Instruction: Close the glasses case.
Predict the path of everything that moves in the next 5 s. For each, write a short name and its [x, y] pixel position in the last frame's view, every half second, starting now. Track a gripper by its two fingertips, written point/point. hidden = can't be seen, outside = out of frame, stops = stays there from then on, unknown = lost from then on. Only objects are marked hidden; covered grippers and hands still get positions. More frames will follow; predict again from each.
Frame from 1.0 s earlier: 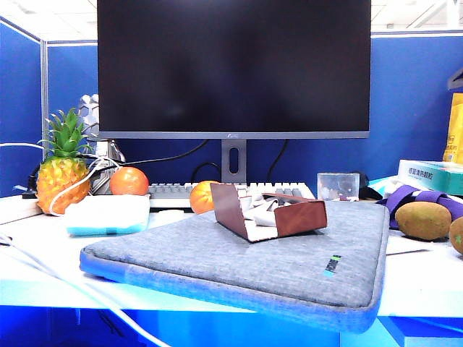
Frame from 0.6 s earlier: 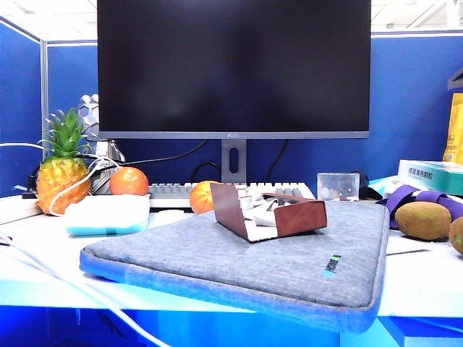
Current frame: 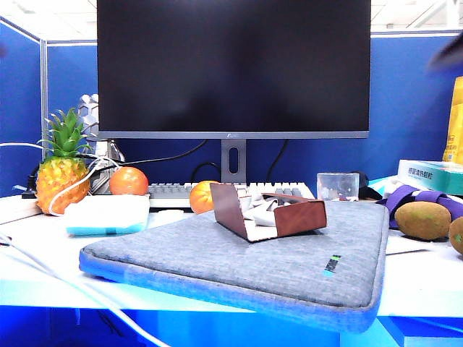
brown leather glasses case: [266, 213] [266, 213] [266, 213] [266, 213] [268, 212] [270, 208] [265, 213] [266, 212] [271, 208] [279, 213] [279, 213]
robot's left gripper: [2, 49]/[3, 49] [107, 75]/[108, 75] [170, 157]/[171, 156] [199, 181]/[199, 181] [237, 184]/[238, 184] [273, 167]/[273, 167] [209, 91]/[210, 91] [194, 174]/[194, 174] [243, 194]/[243, 194] [300, 161]/[300, 161] [239, 0]/[240, 0]
robot's right gripper: [437, 67]/[437, 67] [362, 61]/[362, 61] [340, 130]/[340, 130] [346, 166]/[346, 166] [343, 162]/[343, 162] [341, 160]/[341, 160] [338, 156]/[338, 156] [339, 157]/[339, 157] [341, 161]/[341, 161] [344, 161]/[344, 161] [382, 81]/[382, 81]

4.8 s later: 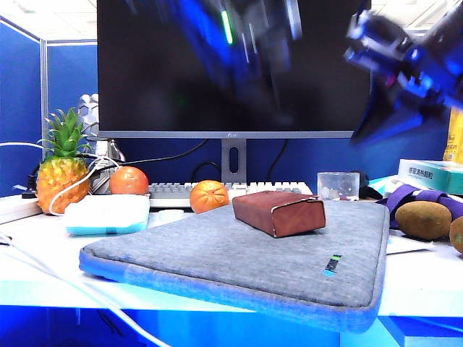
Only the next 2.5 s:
robot's left gripper: [281, 106]/[281, 106] outside outside outside outside outside
robot's right gripper: [354, 144]/[354, 144] outside outside outside outside outside

